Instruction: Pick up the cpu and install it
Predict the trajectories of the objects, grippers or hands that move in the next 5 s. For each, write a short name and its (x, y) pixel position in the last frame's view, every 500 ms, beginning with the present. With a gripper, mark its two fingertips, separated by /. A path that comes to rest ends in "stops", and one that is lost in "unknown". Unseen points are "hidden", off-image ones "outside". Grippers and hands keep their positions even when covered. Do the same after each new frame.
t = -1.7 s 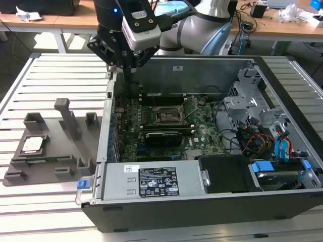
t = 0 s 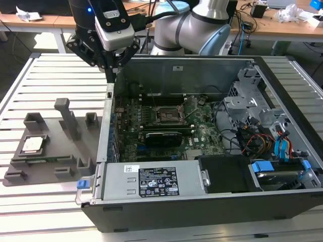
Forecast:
gripper: (113, 82)/(112, 82) (108, 82)/(108, 82) (104, 82)/(103, 82) (99, 82)/(99, 82) (95, 82)/(95, 82) (91, 83)/(90, 83) (86, 83)/(86, 83) (82, 83)/(82, 83) (79, 83)/(79, 83) (77, 83)/(76, 83) (74, 83)/(74, 83)

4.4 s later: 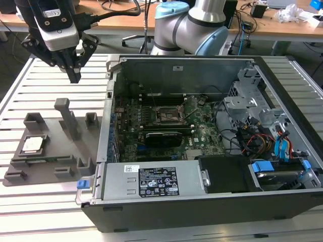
gripper: (77, 83)/(77, 83) (74, 83)/(74, 83) (70, 83)/(70, 83) (65, 83)/(64, 83) (60, 83)/(60, 83) (54, 83)/(54, 83) (43, 83)/(42, 83) (33, 83)/(33, 83) (25, 83)/(24, 83) (16, 83)/(16, 83) (6, 84)/(6, 84)

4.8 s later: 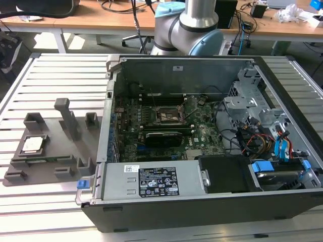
gripper: (10, 84)/(10, 84) (1, 84)/(1, 84) outside outside outside outside outside outside outside outside outside

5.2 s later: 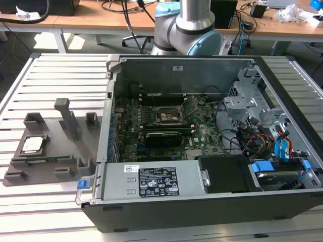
gripper: (1, 86)/outside (5, 90)/outside (8, 94)/outside (10, 97)/outside (13, 101)/outside (13, 104)/outside (18, 107)/outside (22, 110)/outside (25, 112)/outside (27, 114)/outside (29, 117)/(1, 119)

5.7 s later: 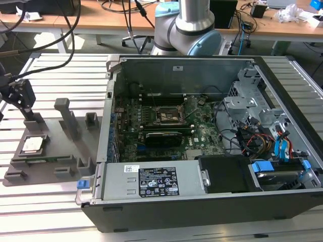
gripper: (31, 120)/(4, 121) (32, 121)/(6, 123) (34, 123)/(7, 124) (35, 124)/(8, 125) (36, 125)/(9, 126) (37, 125)/(11, 127) (38, 126)/(12, 128) (38, 127)/(13, 129) (39, 128)/(13, 129) (40, 129)/(15, 130) (41, 130)/(16, 131)

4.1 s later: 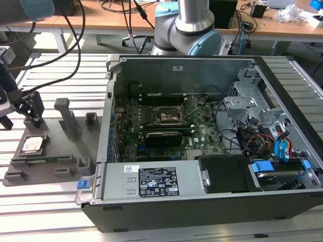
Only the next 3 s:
gripper: (39, 128)/(14, 130) (41, 129)/(15, 131) (42, 130)/(16, 131) (42, 131)/(17, 132) (44, 132)/(20, 134) (46, 135)/(21, 137) (45, 140)/(20, 142)

